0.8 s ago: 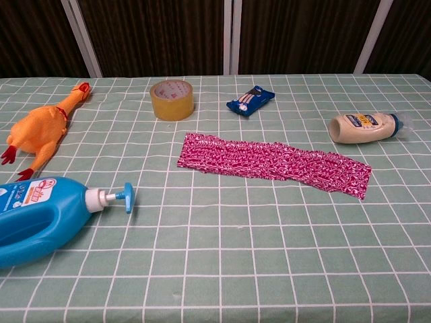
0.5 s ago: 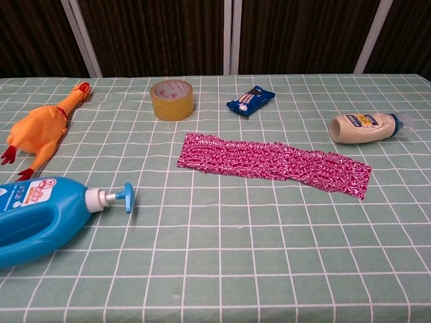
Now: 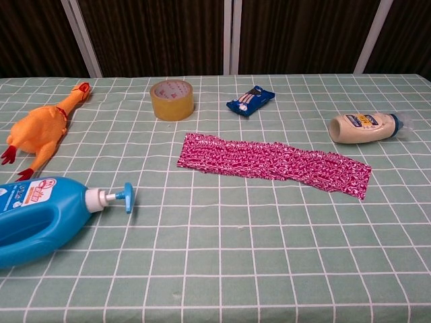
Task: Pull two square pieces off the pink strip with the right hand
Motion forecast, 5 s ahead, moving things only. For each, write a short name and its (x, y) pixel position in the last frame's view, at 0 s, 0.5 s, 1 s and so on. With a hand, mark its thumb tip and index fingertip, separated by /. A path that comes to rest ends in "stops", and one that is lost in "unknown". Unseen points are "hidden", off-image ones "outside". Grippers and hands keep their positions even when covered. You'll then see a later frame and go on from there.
pink patterned square piece: (352, 179) (352, 179) (352, 179) (352, 179) (352, 179) (352, 179) (352, 180) (348, 190) (341, 203) (326, 218) (312, 228)
right robot hand: outside outside outside (430, 164)/(419, 128) (419, 183)/(375, 151) (398, 200)/(348, 163) (401, 205)/(349, 165) (401, 222)/(344, 180) (399, 242)/(336, 195) (389, 258)/(321, 211) (381, 252)/(311, 207)

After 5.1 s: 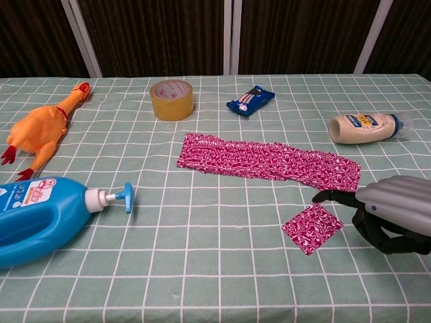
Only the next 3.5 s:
pink patterned square piece: (340, 183) (340, 183) (340, 183) (357, 192) (389, 209) (421, 227) (430, 233) (430, 233)
right robot hand: (383, 247)/(312, 201) (397, 205)/(340, 160) (393, 213)/(336, 174) (414, 224)/(356, 186) (428, 241)/(387, 203) outside outside outside

